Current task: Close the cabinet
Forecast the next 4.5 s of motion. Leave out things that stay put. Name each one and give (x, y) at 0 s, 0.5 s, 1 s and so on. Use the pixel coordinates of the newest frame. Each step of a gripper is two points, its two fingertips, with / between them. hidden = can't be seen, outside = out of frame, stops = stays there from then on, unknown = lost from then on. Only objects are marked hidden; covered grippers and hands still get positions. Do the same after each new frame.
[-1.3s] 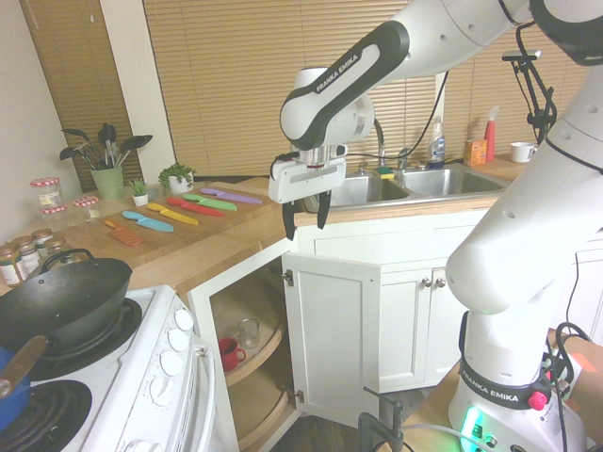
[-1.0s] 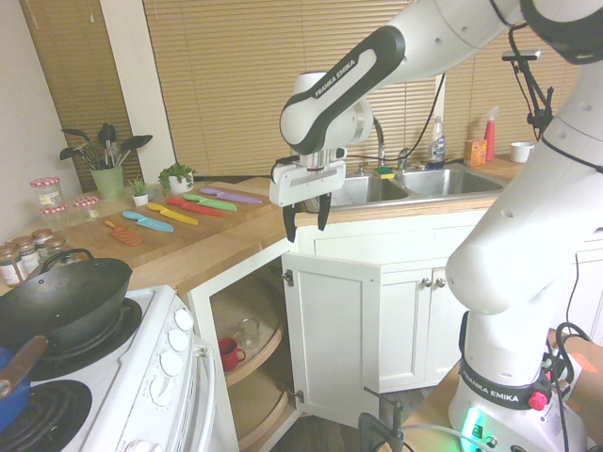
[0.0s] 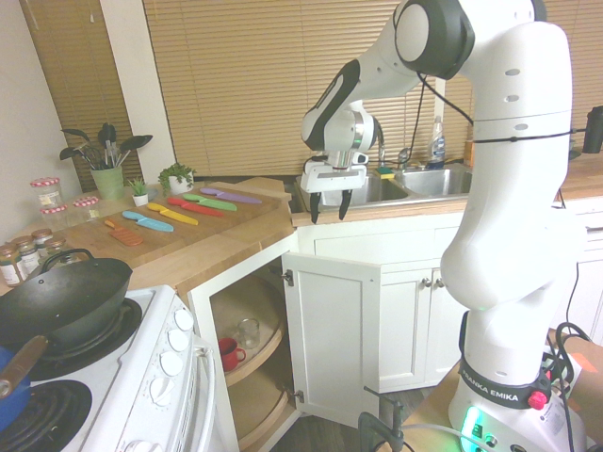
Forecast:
white cabinet door: (334, 339) (334, 339) (334, 339) (334, 339) (333, 341) (333, 340) (334, 339) (333, 341) (316, 353) (284, 358)
robot gripper: (315, 223)/(341, 219) (317, 233)/(344, 235) (331, 248)/(359, 250) (337, 260)/(365, 262) (336, 263)/(363, 265) (338, 264)/(361, 266) (343, 264)/(358, 265) (345, 266)/(354, 266) (319, 276)/(326, 274) (285, 288)/(291, 285)

